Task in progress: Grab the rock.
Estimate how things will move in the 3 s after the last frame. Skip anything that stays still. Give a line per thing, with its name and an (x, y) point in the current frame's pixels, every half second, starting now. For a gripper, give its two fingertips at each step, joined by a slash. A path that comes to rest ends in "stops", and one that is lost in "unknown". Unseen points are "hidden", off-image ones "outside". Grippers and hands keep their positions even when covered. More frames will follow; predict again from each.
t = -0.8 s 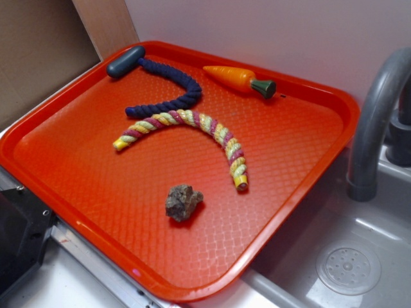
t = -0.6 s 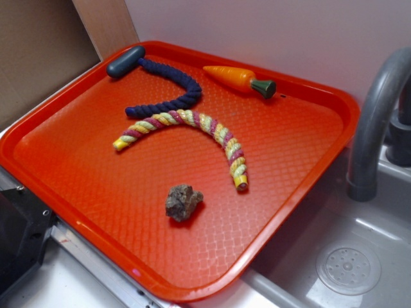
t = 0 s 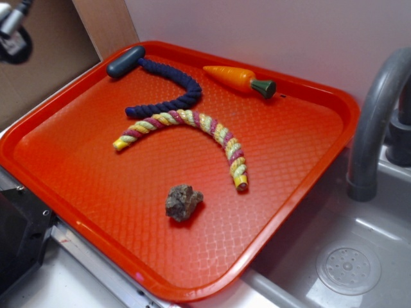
rough gray-brown rock: (182, 202) (182, 202) (182, 202) (183, 203) (188, 206) (164, 191) (104, 89)
robot's right gripper: outside/(23, 45) (87, 118)/(144, 121) (146, 163)/(200, 171) (164, 188)/(216, 201) (184, 205)/(228, 219) (169, 198)/(202, 214) (116, 89)/(144, 101)

